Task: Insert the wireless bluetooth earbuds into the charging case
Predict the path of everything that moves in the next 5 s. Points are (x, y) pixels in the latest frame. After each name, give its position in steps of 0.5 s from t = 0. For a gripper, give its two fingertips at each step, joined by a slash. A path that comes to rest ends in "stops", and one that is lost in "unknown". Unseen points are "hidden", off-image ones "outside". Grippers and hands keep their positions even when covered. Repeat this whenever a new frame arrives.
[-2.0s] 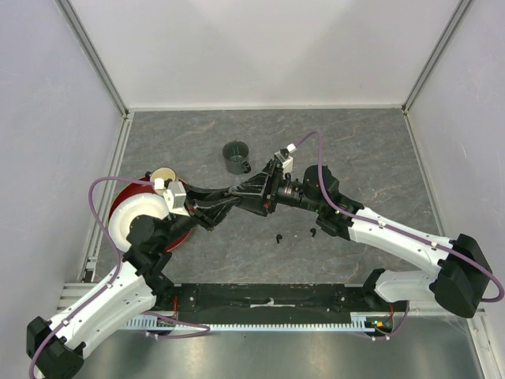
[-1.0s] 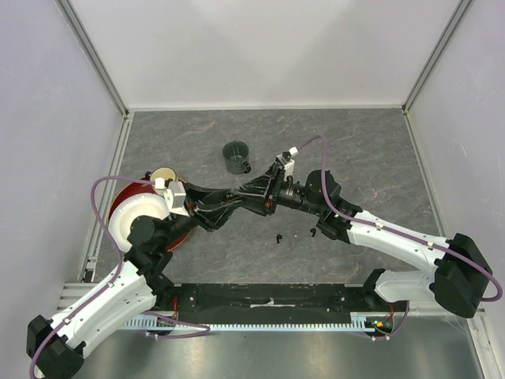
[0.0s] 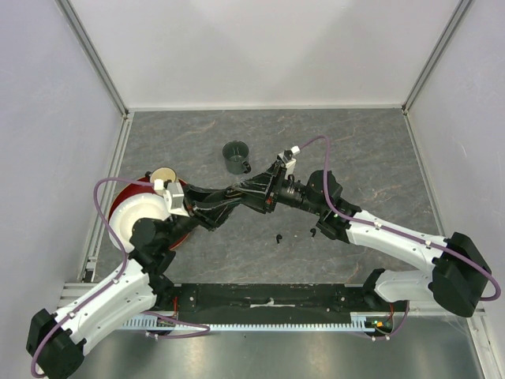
black charging case: (234, 193) (234, 193) (234, 193) (232, 199) (230, 203) (230, 205) (230, 206) stops
robot's left gripper: (238, 190)/(242, 197) (239, 191)/(242, 196) (240, 192)/(243, 197) (235, 198)/(238, 204) (235, 202)/(237, 208) (236, 204)/(238, 211) (237, 207)/(239, 214) (238, 209)/(239, 216) stops
robot's right gripper: (233, 188)/(233, 197) (233, 188)/(233, 197) (233, 187)/(234, 200) (248, 181)/(259, 176) (234, 215)/(247, 201) (236, 208)/(251, 194) (236, 202)/(252, 190) (237, 196)/(254, 186) (257, 181)/(278, 176) (297, 176)/(323, 179) (309, 217)/(325, 219)

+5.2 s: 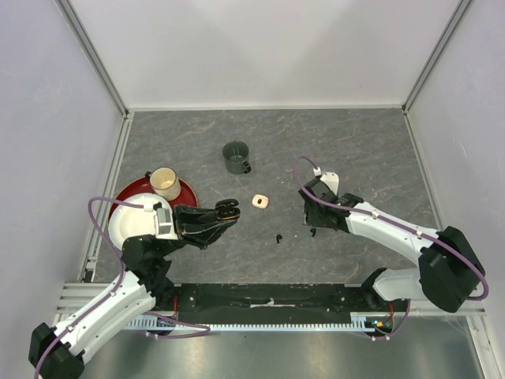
robot's right gripper: (309, 219)/(323, 220) (309, 228)/(320, 229) (308, 227)/(318, 228) (309, 227)/(318, 228) (309, 228)/(318, 229) (310, 227)/(318, 228) (310, 227)/(318, 228) (311, 228)/(318, 229) (311, 229)/(318, 230) (313, 229)/(317, 229) (311, 213)/(314, 213)

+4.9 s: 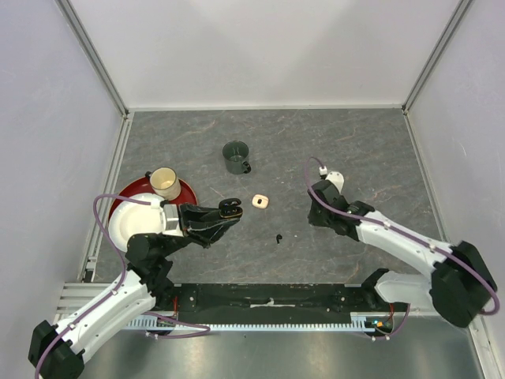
robot's right gripper: (311, 216)/(314, 216) (307, 193)/(311, 192) (287, 185)/(291, 184) (264, 197)/(268, 195) (247, 199)/(251, 196) (238, 199)/(242, 196) (235, 202)/(239, 199) stops

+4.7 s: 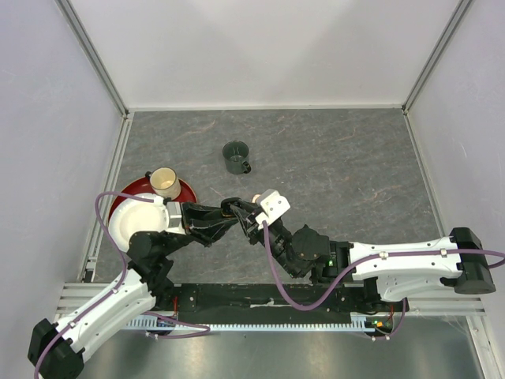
robot's left gripper: (238, 210)/(240, 216) (238, 210)/(240, 216) (238, 211)/(240, 217) (237, 211)/(239, 218) (235, 211)/(237, 217) (235, 210)/(237, 216) (234, 209)/(236, 215) (232, 207)/(235, 213) stops
robot's right gripper: (233, 203)/(237, 200) (236, 202)/(240, 199) (236, 203)/(239, 200) (236, 204)/(239, 201) (235, 203)/(239, 200) (232, 203)/(236, 200) (232, 203)/(235, 200) (230, 206)/(234, 202) (224, 210)/(240, 196) (251, 183)/(278, 173) (240, 189)/(258, 183)

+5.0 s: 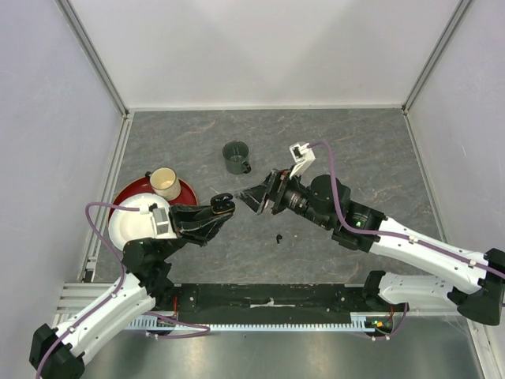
robot's right gripper: (236, 193)/(254, 188) (221, 208)/(231, 205) (223, 207)/(228, 205) (224, 206)/(229, 204) (228, 200)/(243, 194) (271, 196)/(290, 200) (278, 229)/(290, 230) (275, 234)/(285, 235) (275, 236)/(284, 237) stops

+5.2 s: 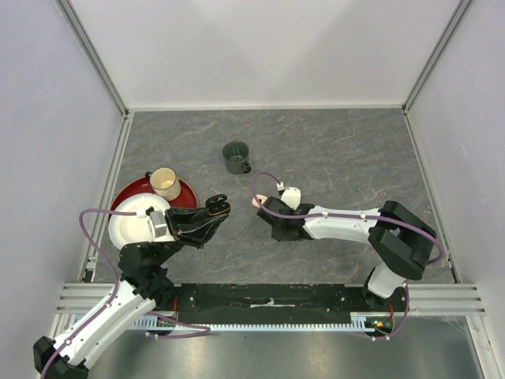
black earbud: hidden hidden hidden hidden (292, 238) (292, 238) (292, 238) (292, 238) (292, 238) (289, 223) (285, 193)
robot's right gripper: (278, 233)/(282, 233) (288, 232)/(298, 234) (288, 234)/(300, 233) (287, 236)/(296, 235) (287, 234)/(296, 233) (287, 233)/(295, 232) (288, 233)/(295, 232) (289, 233)/(296, 233) (290, 233)/(295, 233) (291, 230)/(294, 230) (287, 186)/(290, 187)

